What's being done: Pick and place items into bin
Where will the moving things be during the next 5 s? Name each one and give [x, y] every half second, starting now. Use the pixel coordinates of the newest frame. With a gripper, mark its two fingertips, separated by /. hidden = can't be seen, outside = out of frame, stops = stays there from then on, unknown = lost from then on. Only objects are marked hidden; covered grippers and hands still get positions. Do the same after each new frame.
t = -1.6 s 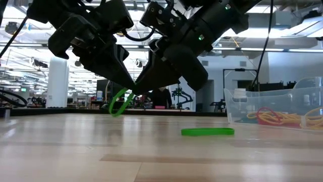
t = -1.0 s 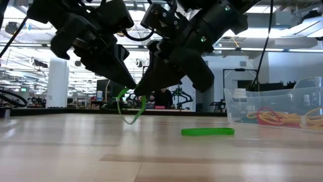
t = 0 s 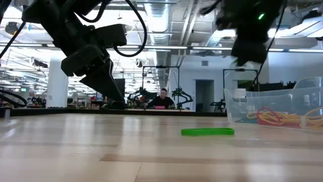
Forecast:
green rubber band: [239, 69] [247, 81] [255, 94] [256, 106] [256, 114] stops
robot's left gripper: [121, 99]/[120, 101] [121, 99]/[120, 101] [120, 99]/[120, 101] [121, 99]/[121, 100] [153, 63]/[152, 57] [150, 70]/[150, 66] [145, 77]/[144, 74] [140, 83]/[139, 80] stops
robot's right gripper: [236, 67]/[236, 67] [262, 74]/[262, 74] [259, 94]/[260, 92] [250, 87]/[250, 86] [230, 65]/[228, 65] [230, 60]/[223, 63] [210, 112]/[206, 113] [215, 133]/[210, 132] [219, 126]/[214, 125] [209, 124]/[205, 123] [210, 133]/[206, 132]

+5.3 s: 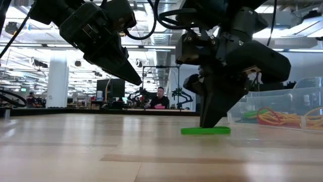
green rubber band: [206, 130] [226, 117] [246, 103] [255, 96] [251, 116] stops
robot's left gripper: [140, 83]/[138, 81] [139, 84]/[138, 82] [139, 83]/[138, 82] [139, 84]/[138, 82] [139, 84]/[138, 82] [139, 84]/[137, 82] [139, 51]/[138, 43] outside outside outside outside
robot's right gripper: [207, 133]/[207, 133] [216, 99]/[216, 99] [259, 68]/[259, 68] [255, 90]/[255, 89] [256, 95]/[257, 92] [265, 94]/[262, 91] [232, 45]/[232, 45] [260, 0]/[258, 5] outside outside outside

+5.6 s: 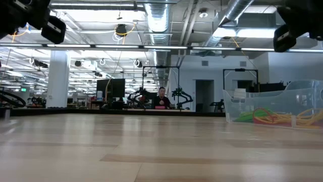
robot's left gripper: outside [70, 34]/[64, 26] [70, 36]/[63, 29] stops
robot's right gripper: [285, 3]/[278, 8] [284, 13]/[277, 18] [284, 23]/[277, 28] stops

